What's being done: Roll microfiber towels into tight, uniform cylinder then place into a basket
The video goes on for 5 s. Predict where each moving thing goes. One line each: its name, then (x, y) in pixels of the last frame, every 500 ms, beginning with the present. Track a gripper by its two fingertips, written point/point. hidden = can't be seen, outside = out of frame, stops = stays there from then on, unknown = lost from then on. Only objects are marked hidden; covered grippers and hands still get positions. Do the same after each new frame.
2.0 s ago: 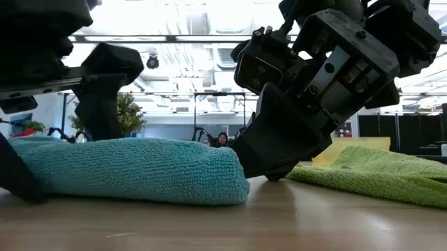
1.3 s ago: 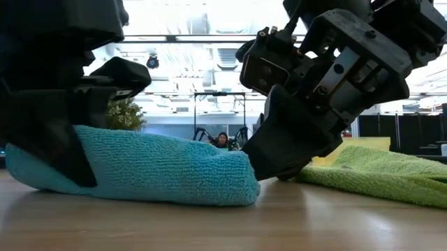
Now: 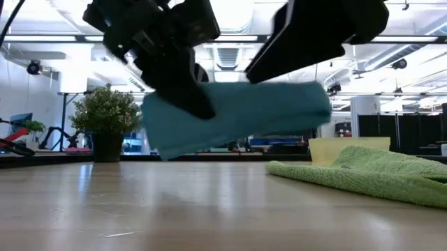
blue microfiber towel: (230, 116) (228, 95) (215, 79) (203, 64) (232, 82) (286, 91) (323, 96) (336, 116) (339, 123) (341, 135) (348, 138)
robot's left gripper: (213, 110)/(213, 109) (213, 88)/(212, 86) (203, 59)/(202, 56) (188, 48)/(185, 44) (195, 66)/(183, 61) (219, 72)/(213, 81) (235, 46)/(236, 48) (244, 58)/(244, 58) (234, 69)/(234, 68) (221, 68)/(220, 67) (218, 71)/(217, 70)
robot's right gripper: (247, 82)/(245, 75) (250, 121)/(243, 95) (258, 112)/(251, 97) (253, 102)/(253, 101) (281, 107)/(281, 106) (320, 102)/(320, 102) (347, 98)/(347, 98) (363, 108)/(363, 108) (366, 114)/(366, 113) (347, 133)/(347, 133) (364, 140)/(364, 139)

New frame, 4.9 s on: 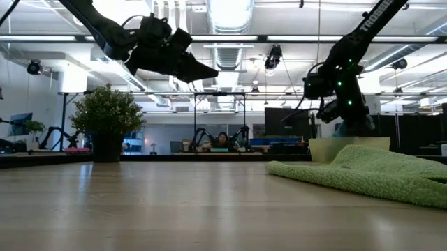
blue microfiber towel: (348, 138) (350, 139) (353, 139) (353, 138) (353, 139) (354, 137) (355, 136) (355, 138) (354, 139) (344, 118) (328, 81)
robot's left gripper: (218, 71)/(217, 70) (218, 71)/(217, 71) (218, 71)/(217, 71) (217, 72)/(217, 71) (218, 71)/(218, 70) (218, 71)/(218, 70) (218, 71)/(218, 70) (218, 71)/(218, 70) (218, 71)/(218, 70) (218, 71)/(218, 70) (219, 62)/(217, 61)
robot's right gripper: (363, 137)/(363, 137) (364, 145)/(363, 141) (370, 141)/(366, 134) (367, 138)/(364, 131) (361, 147)/(360, 139) (363, 136)/(364, 128) (360, 129)/(360, 120) (361, 135)/(362, 125) (364, 142)/(363, 141) (355, 120)/(355, 119) (338, 77)/(338, 77)

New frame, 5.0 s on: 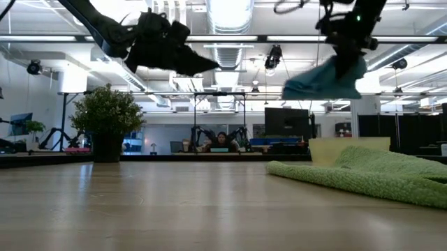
blue microfiber towel: (328, 81) (253, 53) (215, 136) (208, 152) (206, 156) (205, 160) (205, 160) (206, 160) (210, 160) (206, 158) (197, 154)
robot's left gripper: (219, 62)/(217, 61) (176, 22)/(164, 23) (119, 52)/(97, 53) (134, 100)/(120, 111) (155, 110)/(144, 125) (179, 129)/(169, 147) (169, 120)/(157, 137) (172, 129)/(159, 145) (184, 142)/(172, 158) (188, 132)/(181, 142) (188, 129)/(188, 129)
robot's right gripper: (338, 77)/(338, 77) (270, 55)/(270, 55) (221, 127)/(221, 127) (225, 138)/(227, 139) (234, 118)/(231, 109) (260, 94)/(254, 88) (280, 129)/(271, 118) (271, 124)/(263, 113) (271, 124)/(264, 114) (277, 133)/(270, 122) (276, 132)/(270, 122)

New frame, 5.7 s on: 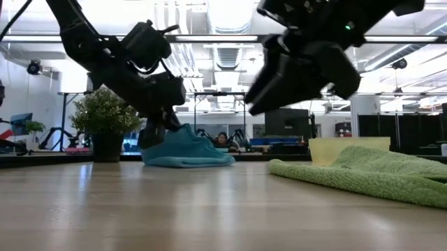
blue microfiber towel: (184, 149) (182, 152) (180, 156) (180, 157) (181, 157) (186, 157) (198, 156) (207, 156) (208, 160) (210, 161) (213, 159)
robot's left gripper: (180, 125)/(180, 125) (172, 133)/(172, 138) (155, 105)/(157, 116) (143, 120)/(142, 129) (147, 136)/(143, 145) (151, 151)/(142, 164) (156, 152)/(145, 165) (159, 151)/(157, 153) (158, 157)/(150, 165) (165, 141)/(151, 156) (185, 152)/(173, 169)
robot's right gripper: (250, 113)/(244, 103) (219, 115)/(216, 103) (185, 125)/(186, 120) (178, 162)/(178, 157) (182, 170)/(183, 166) (193, 165)/(193, 165) (213, 132)/(213, 132) (231, 144)/(231, 144) (248, 161)/(248, 161) (244, 153)/(244, 153) (245, 154)/(245, 154)

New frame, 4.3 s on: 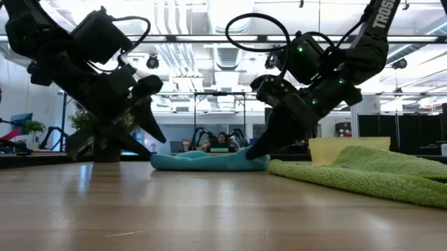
blue microfiber towel: (210, 161) (211, 160) (215, 157) (215, 155) (212, 154) (209, 153) (201, 156) (191, 161) (186, 161) (173, 158) (182, 162)
robot's left gripper: (164, 139)/(153, 151) (180, 146)/(168, 163) (179, 160)/(168, 174) (170, 173)/(169, 175) (172, 165)/(172, 165) (175, 143)/(175, 143) (165, 148)/(165, 148) (151, 161)/(151, 161) (147, 168)/(147, 168) (137, 151)/(132, 151) (129, 107)/(120, 110)
robot's right gripper: (247, 158)/(247, 158) (243, 152)/(243, 152) (245, 154)/(245, 154) (241, 134)/(241, 134) (253, 147)/(252, 147) (263, 127)/(254, 116) (256, 150)/(249, 139) (243, 157)/(242, 156) (243, 165)/(243, 165) (233, 186)/(233, 186) (243, 184)/(243, 184)

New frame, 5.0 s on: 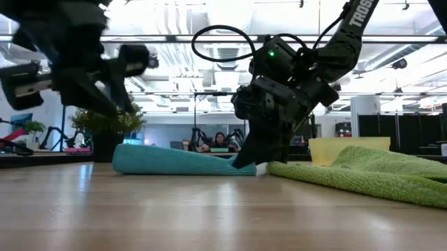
blue microfiber towel: (182, 162) (183, 162) (189, 162) (189, 163) (190, 163) (188, 163) (186, 159) (186, 152) (184, 154) (183, 156) (185, 160)
robot's left gripper: (129, 107)/(120, 110) (134, 158)/(125, 165) (147, 132)/(140, 139) (166, 122)/(154, 133) (176, 152)/(159, 168) (170, 158)/(165, 162) (163, 161)/(163, 161) (166, 149)/(166, 149) (159, 144)/(159, 144) (168, 152)/(168, 152) (174, 178)/(174, 178)
robot's right gripper: (243, 184)/(243, 184) (240, 173)/(240, 173) (242, 173)/(242, 173) (239, 172)/(239, 172) (236, 165)/(236, 165) (236, 164)/(236, 164) (236, 163)/(236, 163) (240, 130)/(239, 130) (260, 137)/(248, 124) (260, 133)/(248, 118) (252, 151)/(239, 136)

